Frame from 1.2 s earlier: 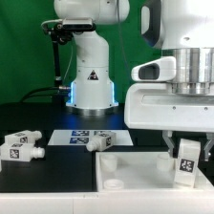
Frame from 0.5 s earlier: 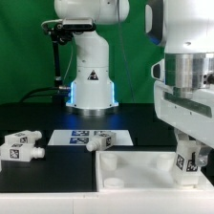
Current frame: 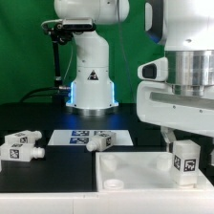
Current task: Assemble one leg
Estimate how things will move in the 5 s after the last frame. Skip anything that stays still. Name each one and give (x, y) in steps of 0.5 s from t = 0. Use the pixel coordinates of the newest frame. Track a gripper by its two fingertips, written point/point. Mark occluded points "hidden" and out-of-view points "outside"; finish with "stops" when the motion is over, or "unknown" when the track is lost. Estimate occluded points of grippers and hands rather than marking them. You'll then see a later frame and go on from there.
gripper: (179, 153)/(206, 161) (169, 155)/(211, 160) (167, 158)/(205, 156) (177, 157)/(195, 158) (178, 154)/(192, 160) (180, 154)/(188, 160) (181, 153)/(185, 163) (173, 152)/(204, 165) (168, 157)/(209, 165) (179, 159)/(195, 164) (180, 158)/(186, 164)

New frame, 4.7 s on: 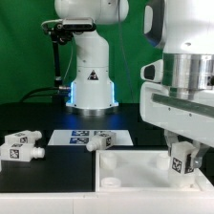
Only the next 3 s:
gripper: (178, 158)/(191, 164) (185, 159)/(187, 165) (183, 156)/(193, 169) (173, 154)/(205, 165) (166, 159)/(208, 164) (178, 160)/(195, 163) (179, 158)/(192, 165)

